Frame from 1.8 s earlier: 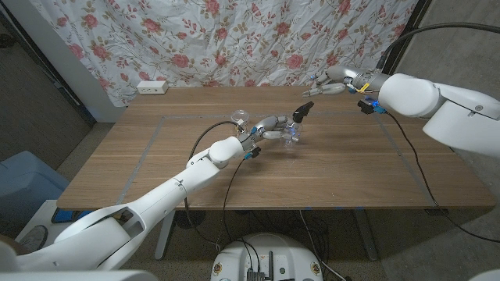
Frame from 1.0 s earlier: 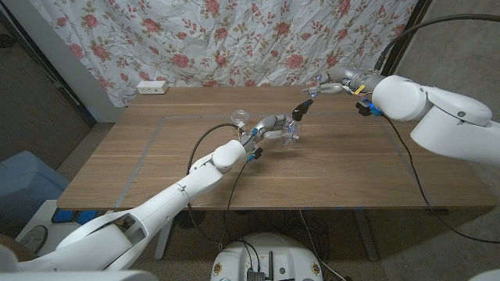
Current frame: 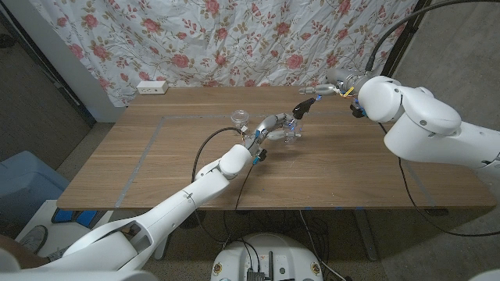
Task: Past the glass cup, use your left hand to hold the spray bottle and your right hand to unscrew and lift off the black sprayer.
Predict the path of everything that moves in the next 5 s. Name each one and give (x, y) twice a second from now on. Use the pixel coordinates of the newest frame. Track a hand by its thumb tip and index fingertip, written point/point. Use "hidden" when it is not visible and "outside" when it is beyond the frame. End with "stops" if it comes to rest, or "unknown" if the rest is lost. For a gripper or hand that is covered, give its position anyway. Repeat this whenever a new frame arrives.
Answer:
right robot hand: (299, 91)/(318, 99) (298, 92)/(318, 101) (297, 94)/(316, 104) (296, 95)/(315, 105) (294, 97)/(313, 106) (294, 101)/(310, 107) (295, 104)/(309, 107) (296, 105)/(308, 105) (298, 107)/(306, 102) (301, 108)/(306, 101) (303, 110)/(307, 100)

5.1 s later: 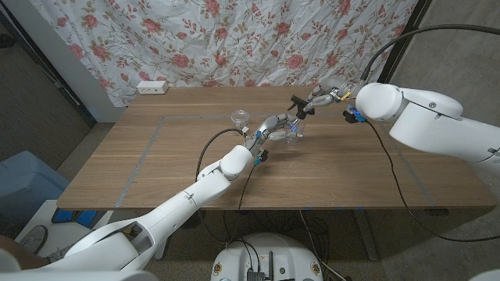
right robot hand: (304, 110)/(307, 100) (306, 109)/(305, 100) (309, 108)/(302, 102) (310, 108)/(301, 103) (311, 108)/(302, 98) (313, 106)/(307, 95) (313, 100)/(312, 92) (311, 92)/(316, 90) (308, 89)/(320, 92) (301, 89)/(318, 96) (298, 91)/(315, 99)

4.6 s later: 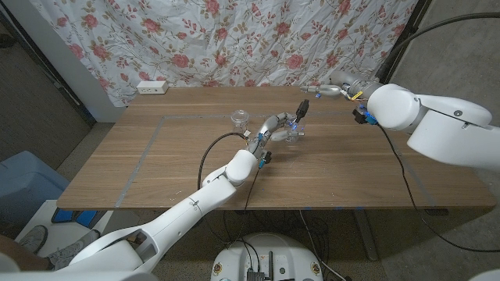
right robot hand: (300, 89)/(317, 97) (297, 91)/(315, 100) (294, 93)/(313, 103) (292, 96)/(311, 106) (294, 100)/(309, 108) (295, 104)/(308, 109) (294, 109)/(307, 111) (294, 112)/(305, 112) stops

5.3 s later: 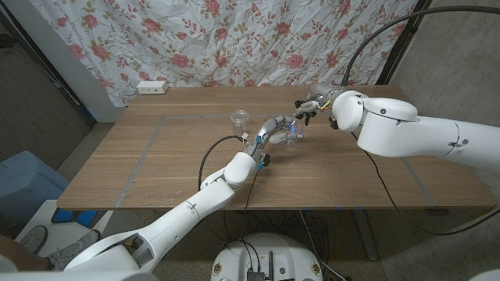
black sprayer with dip tube: (303, 112) (303, 110) (302, 107) (302, 105) (303, 102) (304, 100) (306, 97) (308, 94) (309, 90) (311, 85) (312, 80)
right robot hand: (294, 116)/(304, 113) (293, 114)/(303, 111) (292, 112)/(302, 109) (292, 110)/(302, 106) (293, 107)/(303, 104) (295, 105)/(304, 102) (297, 102)/(306, 99) (299, 98)/(308, 96) (300, 94)/(309, 92) (302, 88)/(311, 87) (303, 84)/(312, 83)

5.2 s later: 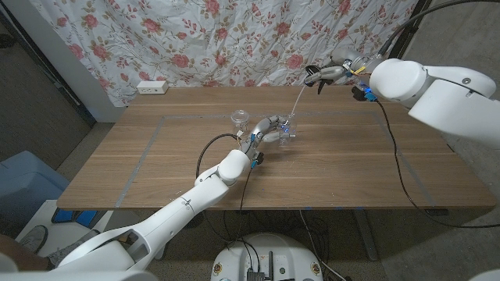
clear plastic spray bottle: (286, 132) (285, 132) (285, 132) (282, 132) (278, 133) (275, 133) (273, 133) (272, 134) stops
black sprayer with dip tube: (313, 79) (317, 75) (323, 71) (330, 71) (335, 73) (336, 76) (334, 82) (330, 89) (327, 94) (322, 100) (317, 106)
left robot hand: (295, 136)/(289, 127) (295, 137)/(288, 127) (295, 137)/(288, 127) (291, 137)/(285, 127) (288, 137)/(281, 127) (284, 137)/(278, 127) (283, 137)/(276, 127) (281, 138)/(274, 128) stops
right robot hand: (304, 82)/(313, 81) (308, 77)/(317, 77) (315, 74)/(323, 73) (321, 74)/(330, 74) (326, 74)/(335, 75) (328, 78)/(337, 78) (326, 84)/(335, 83) (323, 91)/(331, 90) (320, 96)/(327, 96) (316, 103)/(323, 102) (311, 108)/(319, 107)

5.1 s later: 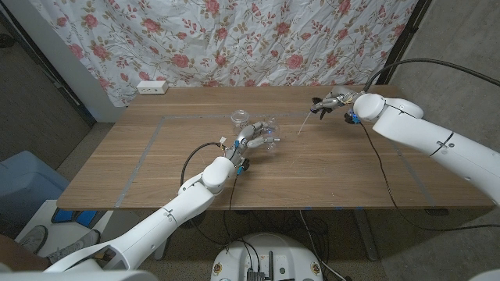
black sprayer with dip tube: (316, 108) (315, 113) (313, 118) (312, 121) (311, 125) (310, 128) (308, 131) stops
right robot hand: (310, 109)/(318, 108) (308, 115)/(316, 113) (307, 119)/(315, 117) (307, 123)/(314, 119) (306, 126)/(314, 119) (306, 127)/(314, 119) (306, 128)/(312, 120) (305, 128)/(311, 118) (305, 125)/(312, 114) (307, 121)/(315, 109) (309, 118)/(318, 105)

